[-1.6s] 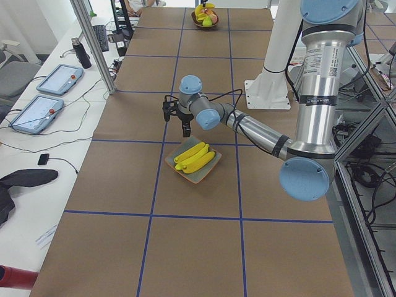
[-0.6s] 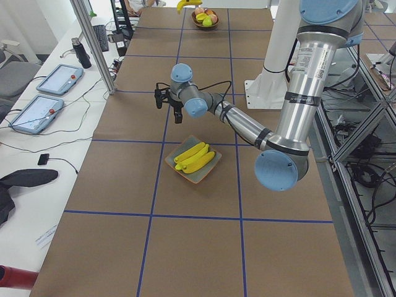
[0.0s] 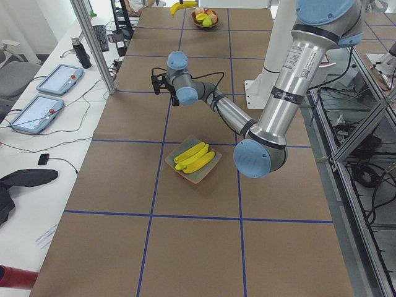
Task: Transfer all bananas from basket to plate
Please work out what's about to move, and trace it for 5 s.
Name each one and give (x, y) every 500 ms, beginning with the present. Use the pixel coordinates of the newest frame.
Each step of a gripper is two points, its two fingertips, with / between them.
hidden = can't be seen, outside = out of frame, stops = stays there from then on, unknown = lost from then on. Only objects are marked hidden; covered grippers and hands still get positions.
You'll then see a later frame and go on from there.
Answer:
yellow banana: (183, 6) (178, 11) (174, 16) (178, 29) (184, 44) (187, 46) (190, 48) stops
robot's left gripper: (173, 105)/(170, 90) (174, 104)/(170, 89) (174, 104)/(170, 89) (176, 94)/(171, 79) (184, 78)/(177, 63) (187, 69)/(180, 53) (190, 60)/(184, 44) (189, 55)/(184, 39) stops
robot's right gripper: (182, 4)/(181, 6) (175, 9)/(175, 10) (172, 20)/(172, 20) (176, 33)/(177, 34) (182, 41)/(183, 44) (187, 45)/(188, 49) (189, 45)/(191, 50) (191, 44)/(193, 49) stops

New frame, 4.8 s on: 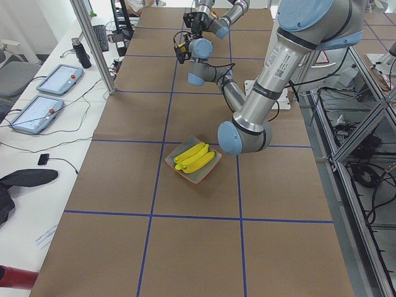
yellow banana: (192, 47) (193, 47) (194, 47) (194, 50) (190, 71) (187, 91) (184, 112) (184, 124) (183, 136) (183, 142) (184, 143)
robot's left gripper: (191, 55)/(185, 40) (190, 53)/(185, 40) (189, 51)/(186, 41) (189, 49)/(187, 42) (188, 64)/(186, 57) (180, 93)/(177, 86) (179, 117)/(176, 110) (182, 136)/(179, 130) (184, 147)/(181, 141) stops
robot's right gripper: (192, 42)/(194, 47) (193, 42)/(195, 47) (193, 41)/(195, 47) (194, 35)/(198, 46) (195, 33)/(198, 44) (190, 36)/(192, 43) (186, 35)/(186, 37) (182, 23)/(182, 23) (184, 18)/(183, 16) stops

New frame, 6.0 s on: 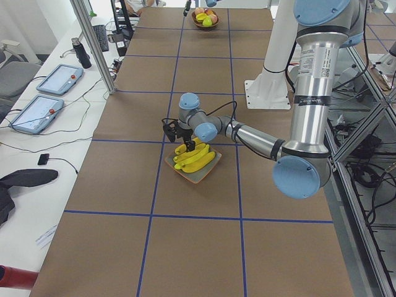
robot's left gripper: (188, 150)/(181, 137) (183, 160)/(184, 144) (173, 182)/(181, 164) (169, 194)/(177, 176) (164, 196)/(171, 177) (163, 198)/(171, 178) (163, 198)/(170, 178) (163, 198)/(171, 178) (164, 198)/(171, 178) (164, 197)/(171, 177) (165, 195)/(172, 175)
robot's right gripper: (185, 16)/(184, 14) (184, 11)/(184, 9) (185, 10)/(184, 6) (186, 5)/(184, 0) (187, 3)/outside (189, 3)/outside stops

